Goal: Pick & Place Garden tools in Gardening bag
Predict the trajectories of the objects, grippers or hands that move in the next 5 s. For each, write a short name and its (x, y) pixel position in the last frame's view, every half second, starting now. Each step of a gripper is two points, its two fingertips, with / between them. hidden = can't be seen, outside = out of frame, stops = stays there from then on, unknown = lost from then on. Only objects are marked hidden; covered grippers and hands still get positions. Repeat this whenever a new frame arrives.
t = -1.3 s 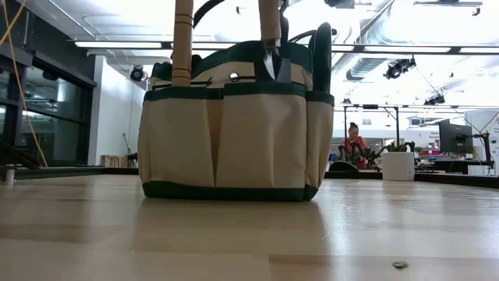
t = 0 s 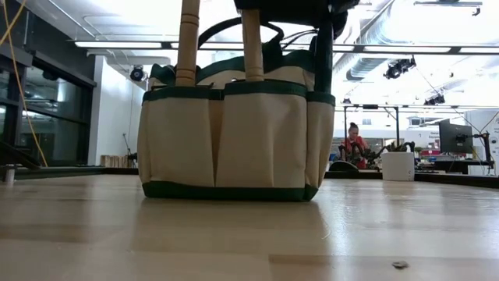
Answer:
robot's left gripper: outside outside outside outside (139, 46)/(139, 39) (156, 45)/(156, 39) (146, 40)/(146, 35) (128, 53)/(128, 49) (126, 61)/(126, 57) (135, 48)/(135, 44) (135, 56)/(134, 53)
robot's right gripper: (240, 4)/(244, 13) outside outside outside outside outside/(372, 14) (395, 10)/(376, 39) (382, 55)/(374, 78) (377, 80)/(374, 99) (377, 80)/(374, 98) (378, 87)/(376, 105)

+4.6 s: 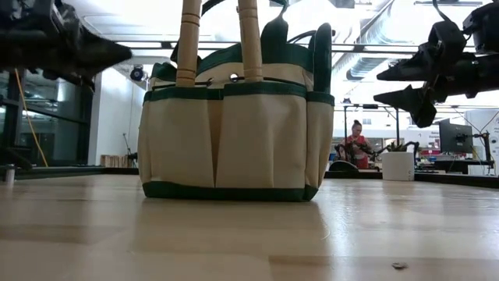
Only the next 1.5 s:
robot's left gripper: (136, 44)/(135, 41) (135, 57)/(134, 54) stops

